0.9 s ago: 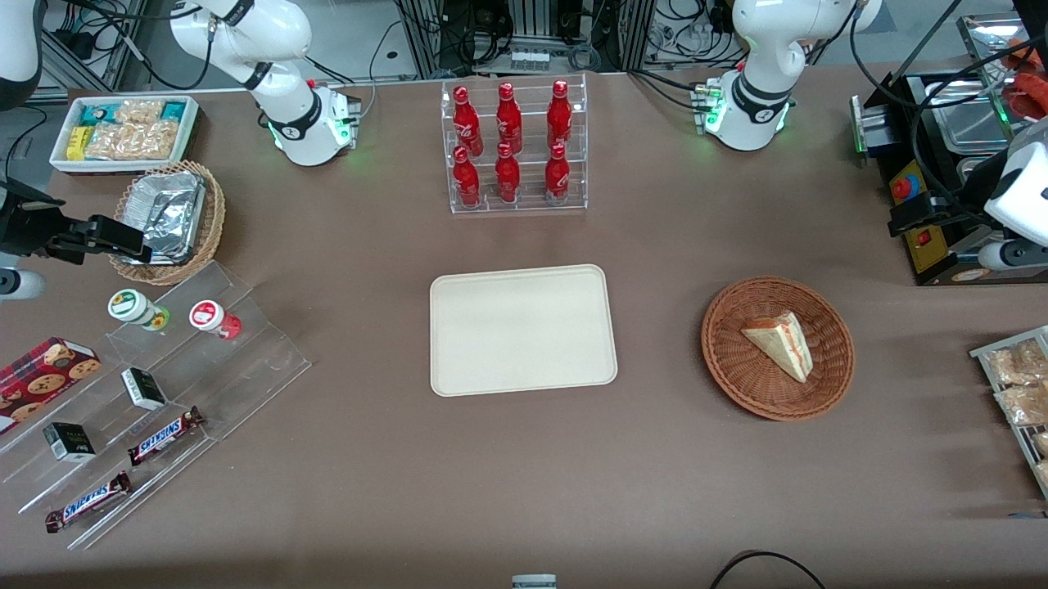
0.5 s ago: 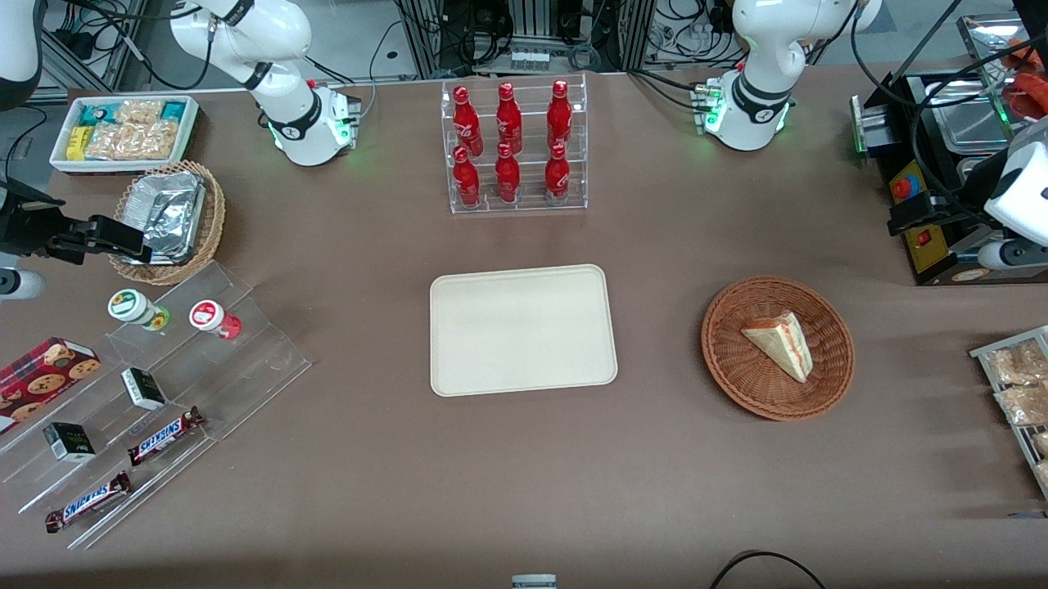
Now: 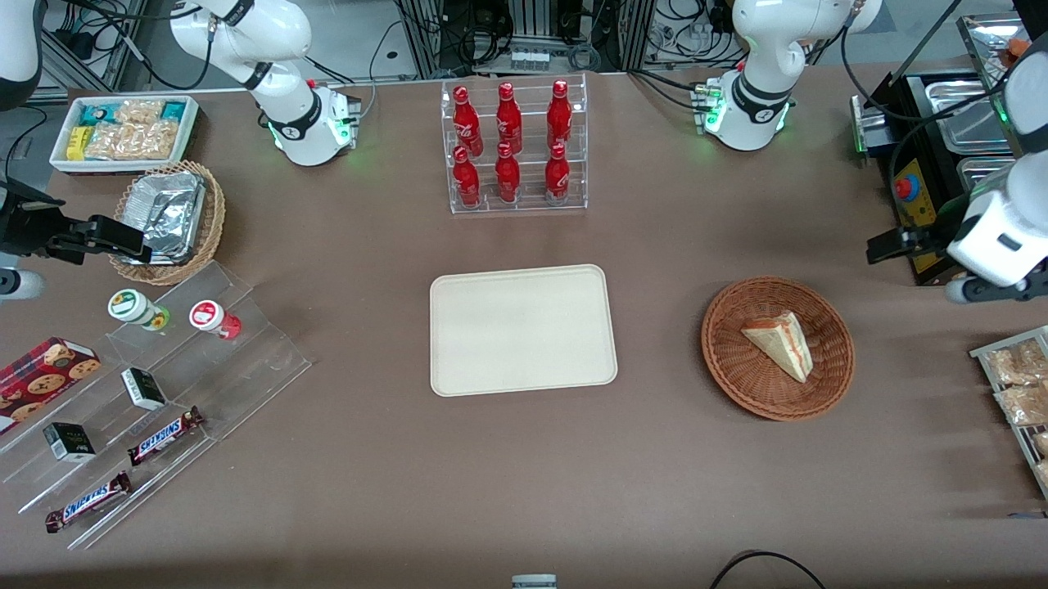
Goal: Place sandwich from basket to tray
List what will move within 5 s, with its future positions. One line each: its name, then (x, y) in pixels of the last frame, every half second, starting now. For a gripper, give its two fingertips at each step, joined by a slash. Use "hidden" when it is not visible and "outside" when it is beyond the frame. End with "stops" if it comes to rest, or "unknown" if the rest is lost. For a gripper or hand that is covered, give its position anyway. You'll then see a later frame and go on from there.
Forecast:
triangular sandwich: (781, 344) (781, 344) (781, 344) (781, 344) (781, 344) (781, 344) (775, 339) (720, 338) (623, 332) (553, 330) (524, 334)
gripper: (870, 258)/(932, 252) (830, 299)/(884, 289) (791, 327)/(836, 305) (780, 336)/(816, 308) (774, 341)/(805, 313) (772, 341)/(791, 322) (779, 330)/(788, 321) (723, 321)/(731, 318) (623, 304)/(631, 303) (542, 305)/(549, 305) (521, 316)/(528, 316)

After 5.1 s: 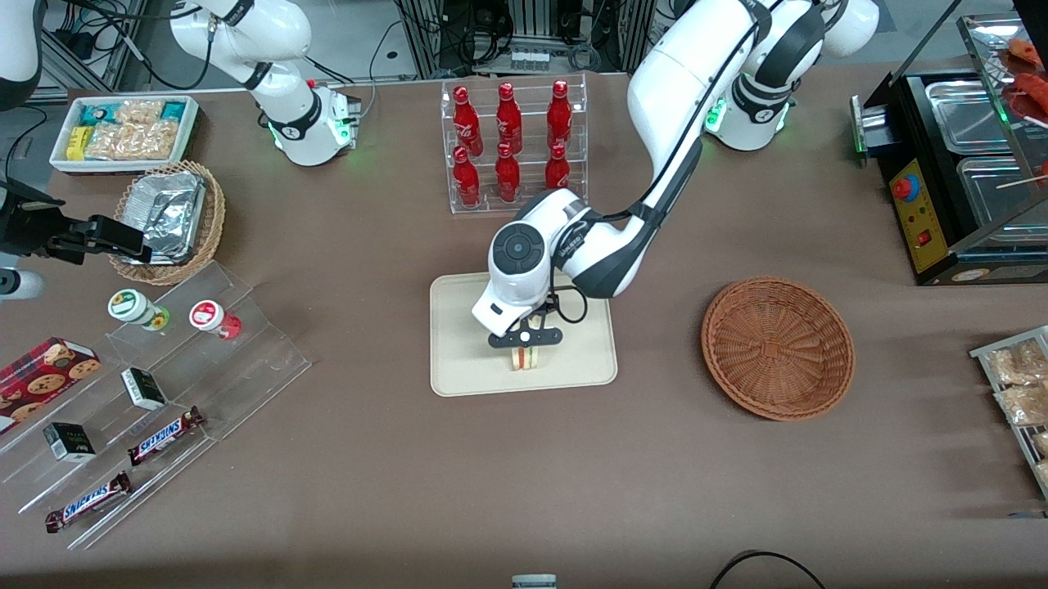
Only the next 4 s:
gripper: (520, 317)/(528, 316) (520, 317)/(528, 316) (501, 319)/(539, 314) (511, 313)/(560, 307) (608, 321)/(662, 321) (723, 309)/(781, 312) (768, 278)/(828, 279) (824, 241)/(886, 240) (867, 221)/(933, 218)

